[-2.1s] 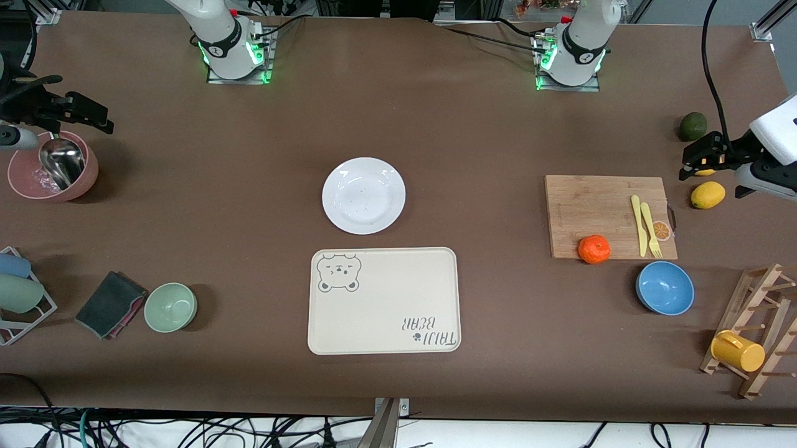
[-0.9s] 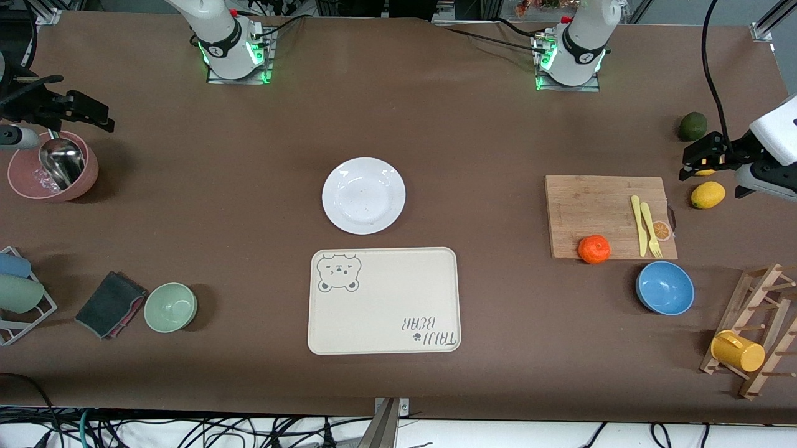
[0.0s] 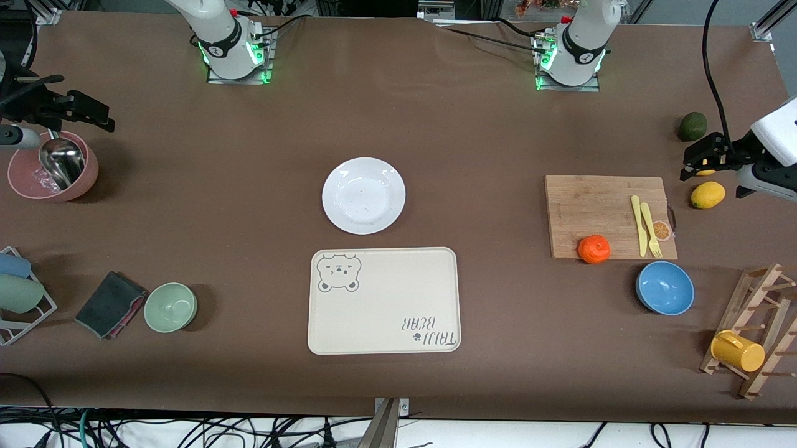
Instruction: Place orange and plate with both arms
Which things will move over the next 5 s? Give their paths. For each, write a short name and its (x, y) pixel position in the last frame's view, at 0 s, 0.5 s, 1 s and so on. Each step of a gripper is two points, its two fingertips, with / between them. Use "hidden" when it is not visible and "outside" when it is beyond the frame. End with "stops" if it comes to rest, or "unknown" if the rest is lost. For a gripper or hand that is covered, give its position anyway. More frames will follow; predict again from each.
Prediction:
robot's left gripper: (680, 177)/(731, 192) (680, 177)/(731, 192) (682, 177)/(733, 192) (682, 177)/(733, 192) (659, 184)/(705, 201) (589, 218)/(624, 234) (588, 239)/(622, 254) (586, 241)/(618, 255) (577, 238)/(609, 251) (573, 239)/(603, 252) (570, 238)/(595, 247)

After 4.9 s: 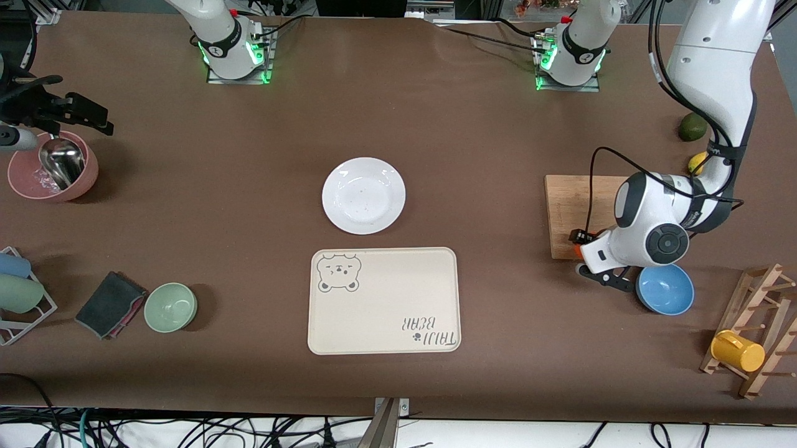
orange: (594, 249) hidden (406, 185) (360, 183) stops
robot's left gripper: (574, 239)/(599, 249) (489, 218)/(515, 219) (381, 185)/(406, 179) (347, 183)/(370, 177) (346, 190)/(376, 181) (388, 199)/(421, 190) (458, 225)/(493, 221) (532, 242)/(568, 244) (550, 244)/(586, 248) (564, 247)/(600, 252) (590, 252)/(628, 256)
robot's right gripper: (61, 130)/(109, 130) (59, 130)/(108, 130) (58, 130)/(106, 130) (58, 130)/(106, 130) (59, 130)/(107, 130) (59, 130)/(108, 130) (60, 130)/(108, 130) (59, 130)/(108, 131) (54, 132)/(102, 134) (48, 133)/(95, 135) (75, 152)/(121, 152)

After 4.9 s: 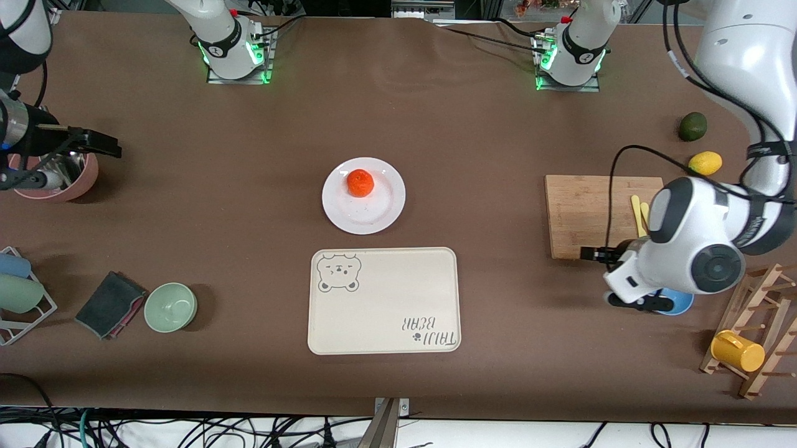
orange: (360, 183) (360, 183) (360, 183) (360, 183) (360, 183) (360, 183) (360, 183) (360, 183) (360, 183) (362, 188) (371, 206)
robot's left gripper: (583, 251)/(620, 255) (641, 250)/(681, 258) (668, 226)/(717, 233) (672, 185)/(718, 191) (660, 172)/(705, 180) (664, 170)/(711, 180) (677, 165)/(727, 176) stops
robot's right gripper: (71, 151)/(117, 152) (126, 155)/(164, 150) (188, 180)/(215, 172) (243, 195)/(261, 185) (276, 196)/(289, 187) (298, 198)/(310, 193) (308, 200)/(318, 196) (318, 200)/(327, 198) (324, 201)/(331, 199) (327, 201)/(332, 200) (332, 201)/(332, 200)

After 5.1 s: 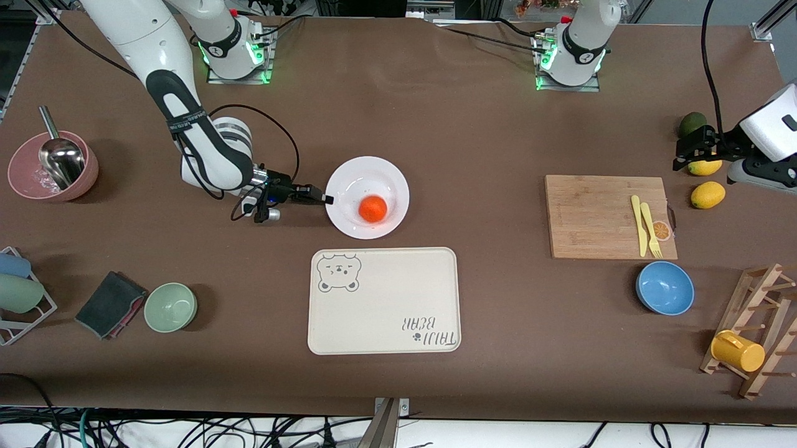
orange: (372, 209) (374, 220) (365, 242) (364, 277) (363, 297) (369, 294) stops
white plate: (367, 197) (366, 205) (360, 232) (355, 263) (355, 284) (361, 281) stops
robot's right gripper: (332, 201)/(333, 200) (332, 205)/(333, 205) (321, 229)/(321, 229) (312, 266)/(312, 266) (315, 281)/(315, 281) (322, 277)/(322, 277) (326, 276)/(327, 276) (319, 282)/(324, 281) (273, 267)/(286, 260) (165, 205)/(192, 191) (94, 157)/(133, 144)

